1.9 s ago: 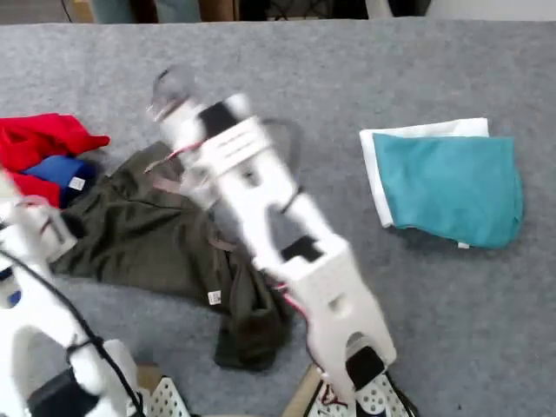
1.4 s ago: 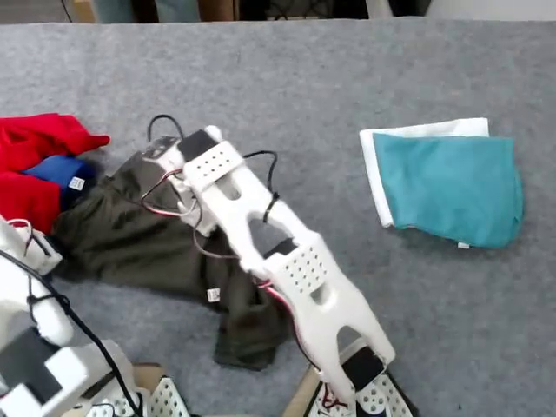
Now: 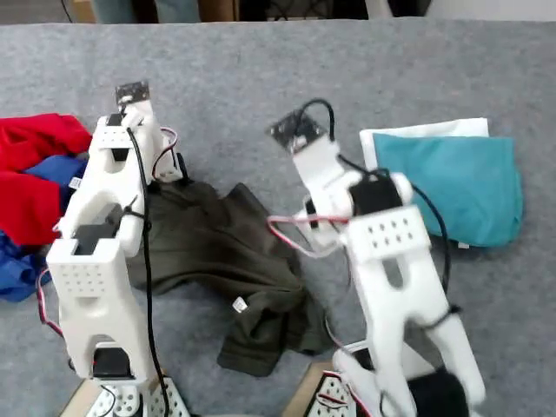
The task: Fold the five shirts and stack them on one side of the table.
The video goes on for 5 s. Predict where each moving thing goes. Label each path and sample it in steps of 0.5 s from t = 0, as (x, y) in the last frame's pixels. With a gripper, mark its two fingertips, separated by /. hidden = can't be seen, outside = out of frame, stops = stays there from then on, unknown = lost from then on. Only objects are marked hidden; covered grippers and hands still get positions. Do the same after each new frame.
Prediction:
dark olive T-shirt: (224, 263) (213, 261) (197, 257) (181, 253) (212, 200) (244, 175) (262, 190) (258, 197) stops
left gripper: (183, 183)/(153, 189) (137, 195)/(120, 199) (86, 205)/(78, 207) (52, 211)/(44, 215) (61, 176)/(45, 191) (123, 181)/(100, 197) (236, 243)/(205, 241) (278, 282)/(242, 265) (278, 291)/(248, 274) (276, 296)/(250, 279) (273, 296)/(251, 282)
right gripper: (334, 253)/(348, 245) (253, 209)/(278, 198) (218, 196)/(234, 188) (215, 178)/(222, 174) (248, 72)/(257, 68) (298, 28)/(307, 25) (361, 77)/(370, 75) (392, 107)/(401, 107) (395, 110)/(404, 110) stops

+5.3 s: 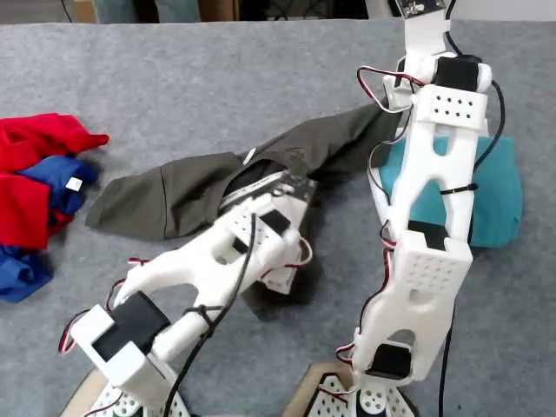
dark olive T-shirt: (259, 197) (259, 197) (263, 187) (267, 177) (224, 148) (273, 198) (280, 200) (271, 188) (253, 177) (235, 165) (234, 172)
left gripper: (272, 296)/(252, 284) (269, 298)/(262, 293) (235, 248)/(228, 246) (201, 198)/(194, 199) (63, 125)/(55, 129) (14, 133)/(9, 140) (19, 149)/(13, 155) (37, 148)/(29, 152) (52, 117)/(45, 121) (68, 86)/(61, 89) (85, 112)/(78, 114)
right gripper: (395, 110)/(404, 110) (395, 110)/(404, 110) (405, 86)/(413, 86) (414, 61)/(423, 61) (447, 6)/(458, 4) (510, 15)/(522, 14) (499, 10)/(512, 8) (461, 5)/(474, 3) (410, 6)/(421, 3) (359, 7)/(369, 4) (344, 45)/(352, 43)

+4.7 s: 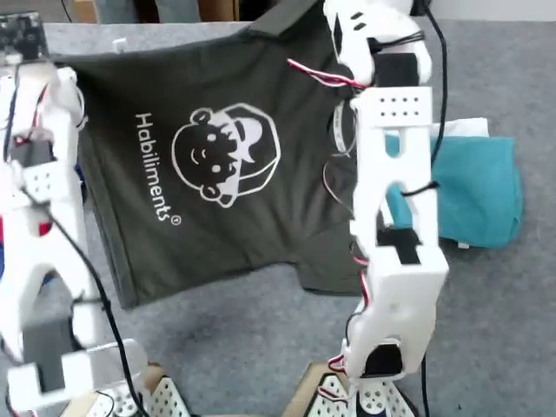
dark olive T-shirt: (228, 161) (238, 180) (249, 200) (259, 215) (259, 217) (258, 218) stops
left gripper: (74, 74)/(67, 76) (93, 137)/(86, 138) (112, 200)/(105, 201) (127, 253)/(120, 253) (125, 264)/(118, 262) (128, 278)/(121, 275) (129, 294)/(122, 289) (129, 308)/(109, 295) (115, 272)/(87, 258) (121, 235)/(99, 232) (132, 226)/(114, 229)
right gripper: (339, 7)/(347, 4) (347, 71)/(356, 69) (355, 135)/(364, 134) (374, 196)/(383, 196) (377, 236)/(386, 236) (379, 260)/(387, 260) (379, 262)/(388, 262) (375, 265)/(394, 265) (363, 238)/(393, 236) (340, 187)/(369, 184) (338, 159)/(361, 157)

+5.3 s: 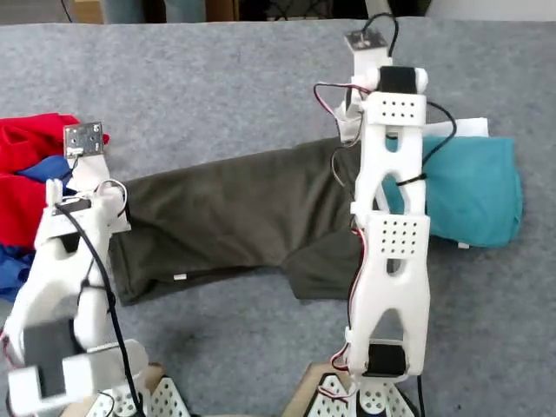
dark olive T-shirt: (255, 220) (255, 220) (253, 221) (252, 222) (251, 222) (249, 218) (248, 217) (248, 217) (247, 216) (246, 215) (240, 210)
left gripper: (129, 223)/(115, 228) (151, 265)/(128, 269) (143, 240)/(123, 244) (135, 216)/(118, 219) (134, 198)/(115, 208) (126, 193)/(107, 205) (121, 195)/(102, 207) (122, 195)/(103, 207) (125, 195)/(106, 207) stops
right gripper: (347, 151)/(365, 150) (328, 154)/(350, 152) (332, 154)/(352, 152) (335, 154)/(354, 152) (336, 162)/(354, 160) (350, 163)/(367, 161) (363, 202)/(382, 193) (367, 272)/(384, 259) (364, 282)/(375, 271) (360, 281)/(366, 273) (349, 236)/(356, 229)

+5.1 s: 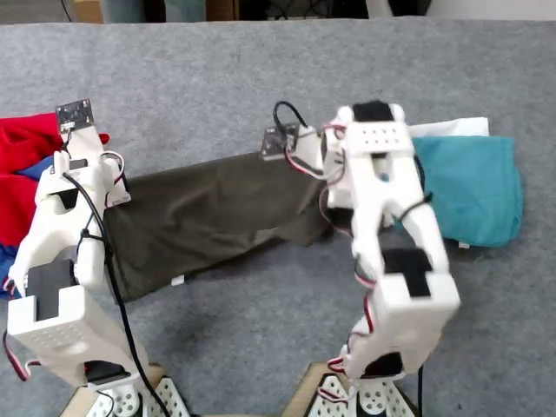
dark olive T-shirt: (238, 208) (233, 207) (230, 207) (229, 207) (228, 208) (217, 212) (197, 221) (217, 212) (233, 204) (248, 198) (262, 192)
left gripper: (127, 195)/(108, 207) (127, 195)/(108, 207) (127, 195)/(108, 207) (124, 201)/(98, 213) (123, 219)/(91, 234) (114, 235)/(90, 249) (95, 238)/(87, 243) (142, 219)/(134, 223) (191, 201)/(183, 204) (241, 184)/(233, 185) (291, 166)/(283, 166)
right gripper: (347, 224)/(353, 217) (329, 183)/(336, 176) (323, 153)/(340, 144) (329, 185)/(357, 172) (325, 236)/(353, 220) (323, 234)/(352, 219) (341, 221)/(365, 206) (414, 183)/(437, 170) (456, 173)/(477, 164) (482, 177)/(501, 173) (509, 181)/(526, 182)

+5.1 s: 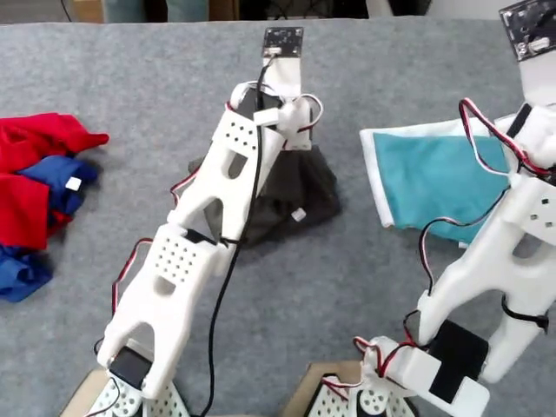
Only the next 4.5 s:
left gripper: (298, 164)/(289, 163) (234, 174)/(223, 175) (169, 184)/(156, 186) (105, 194)/(89, 198) (114, 203)/(97, 209) (119, 205)/(101, 211) (158, 192)/(141, 198) (208, 175)/(193, 182) (208, 172)/(199, 175) (208, 172)/(199, 175)
right gripper: (513, 182)/(529, 183) (433, 188)/(453, 184) (353, 195)/(376, 186) (274, 202)/(300, 187) (285, 197)/(301, 188) (326, 213)/(335, 206) (345, 218)/(353, 210) (339, 210)/(349, 202) (354, 212)/(362, 204) (346, 227)/(355, 219)

